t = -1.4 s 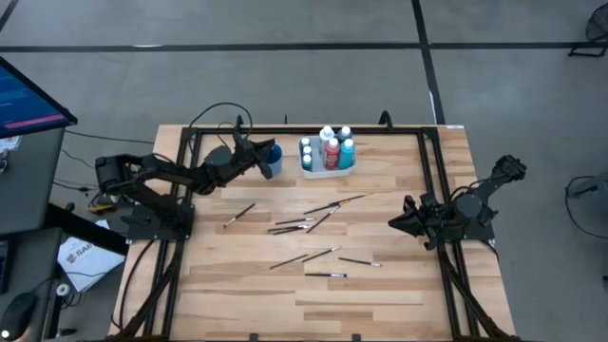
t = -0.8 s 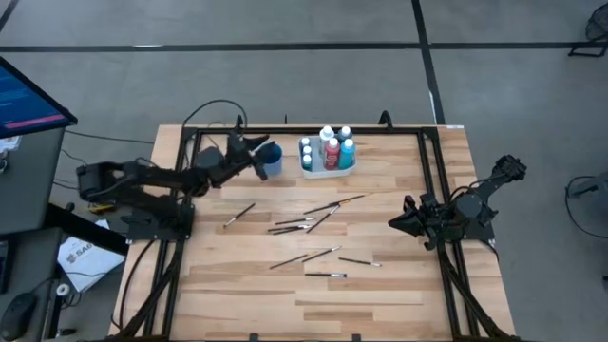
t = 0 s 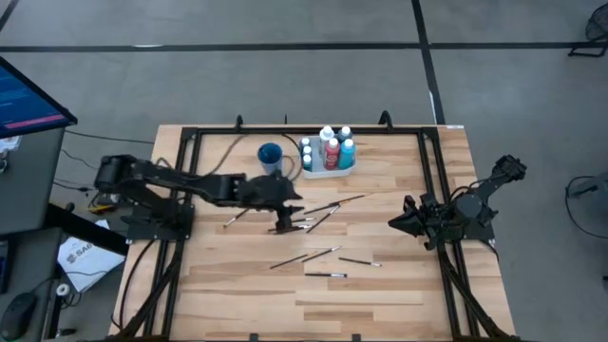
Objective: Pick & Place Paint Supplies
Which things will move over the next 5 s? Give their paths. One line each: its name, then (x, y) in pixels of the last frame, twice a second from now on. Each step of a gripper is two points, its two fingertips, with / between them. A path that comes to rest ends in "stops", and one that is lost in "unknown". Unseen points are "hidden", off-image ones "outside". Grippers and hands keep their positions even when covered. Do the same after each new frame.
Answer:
black paintbrush with silver ferrule: (295, 221) (295, 221) (295, 221) (295, 221) (295, 221) (295, 220) (295, 200) (295, 168) (287, 147) (269, 144) (269, 148)
robot's left gripper: (302, 199)/(304, 207) (308, 217)/(310, 225) (311, 214)/(313, 222) (312, 216)/(313, 222) (312, 215)/(312, 221) (311, 219)/(311, 224) (310, 221)/(310, 221) (315, 190)/(315, 190) (279, 123)/(279, 123) (262, 125)/(262, 125) (273, 134)/(273, 134)

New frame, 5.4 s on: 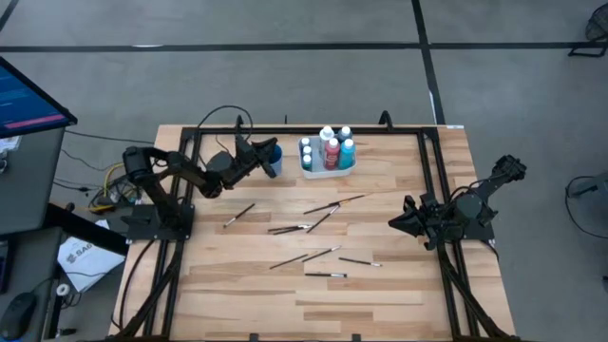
black paintbrush with silver ferrule: (288, 228) (288, 228) (288, 228) (288, 228) (288, 228) (288, 228) (288, 228) (288, 228) (288, 228) (287, 226) (282, 200)
robot's left gripper: (277, 140)/(277, 140) (278, 141)/(281, 145) (290, 168)/(293, 176) (290, 207)/(293, 215) (303, 217)/(305, 225) (299, 222)/(301, 230) (300, 217)/(301, 225) (300, 217)/(301, 225) (300, 220)/(301, 227) (299, 224)/(299, 226) (303, 216)/(303, 216)

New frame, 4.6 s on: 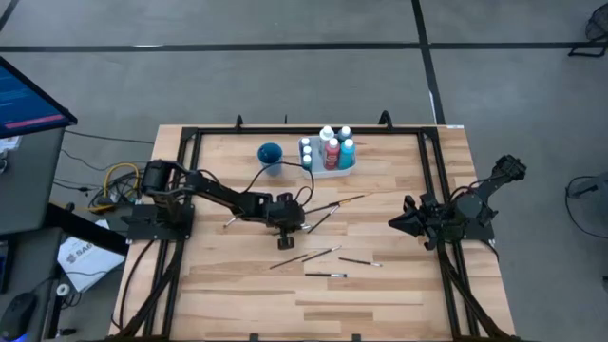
black paintbrush with silver ferrule: (287, 226) (280, 194) (274, 162) (269, 138) (271, 147) (272, 151) (271, 156) stops
robot's left gripper: (299, 226)/(299, 226) (305, 211)/(305, 211) (294, 142)/(294, 142) (270, 126)/(270, 126) (276, 136)/(276, 136) (277, 138)/(278, 139) (284, 149)/(287, 156) (293, 201)/(296, 207) (305, 221)/(307, 228) stops

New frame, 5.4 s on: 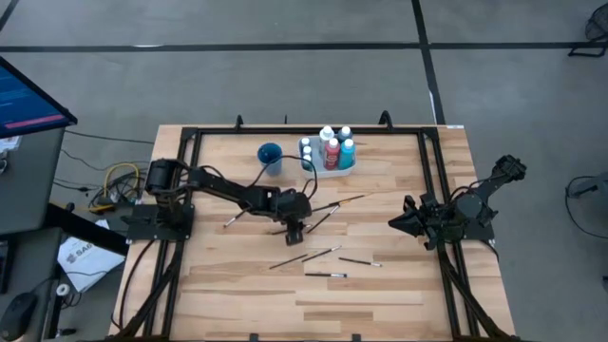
black paintbrush with silver ferrule: (292, 229) (293, 231) (295, 208) (297, 184) (274, 137) (273, 146) (273, 153) hidden hidden (270, 157) (270, 157)
robot's left gripper: (304, 219)/(306, 226) (306, 221)/(307, 228) (303, 226)/(303, 226) (312, 195)/(312, 195) (278, 121)/(278, 121) (271, 129)/(271, 129) (278, 139)/(278, 139) (297, 156)/(299, 162) (323, 176)/(327, 184) (323, 194)/(325, 202) (325, 201)/(328, 208)

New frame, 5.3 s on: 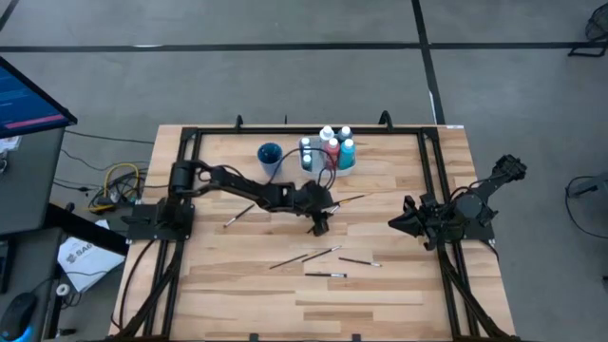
black paintbrush with silver ferrule: (323, 219) (323, 219) (324, 217) (322, 218) (322, 208) (316, 174) (295, 140) (283, 138) (271, 136) (272, 145) (272, 155)
robot's left gripper: (330, 206)/(333, 213) (330, 207)/(333, 214) (334, 212)/(336, 219) (332, 217)/(332, 217) (337, 203)/(337, 203) (336, 163)/(336, 163) (294, 131)/(294, 131) (265, 123)/(265, 123) (274, 128)/(274, 128) (277, 133)/(278, 133) (277, 138)/(281, 141)

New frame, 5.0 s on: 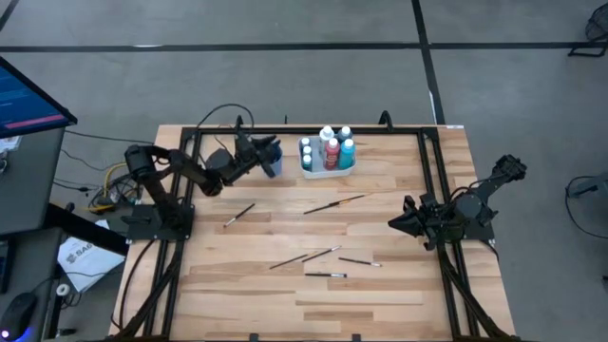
black paintbrush with gold ferrule: (328, 206) (328, 206) (328, 206) (328, 206) (331, 212) (338, 225) (344, 234) stops
robot's left gripper: (277, 138)/(281, 141) (305, 174)/(307, 180) (333, 190)/(335, 196) (326, 204)/(328, 210) (322, 209)/(325, 215) (325, 224)/(327, 229) (339, 206)/(342, 211) (323, 186)/(325, 192) (316, 185)/(318, 191) (286, 166)/(287, 172) (253, 155)/(254, 161)
robot's right gripper: (389, 225)/(389, 223) (389, 224)/(389, 223) (389, 224)/(389, 223) (389, 224)/(389, 223) (389, 224)/(389, 223) (389, 224)/(389, 223) (389, 224)/(389, 223) (389, 224)/(389, 223) (390, 219)/(390, 218) (391, 189)/(390, 189) (386, 196)/(385, 193)

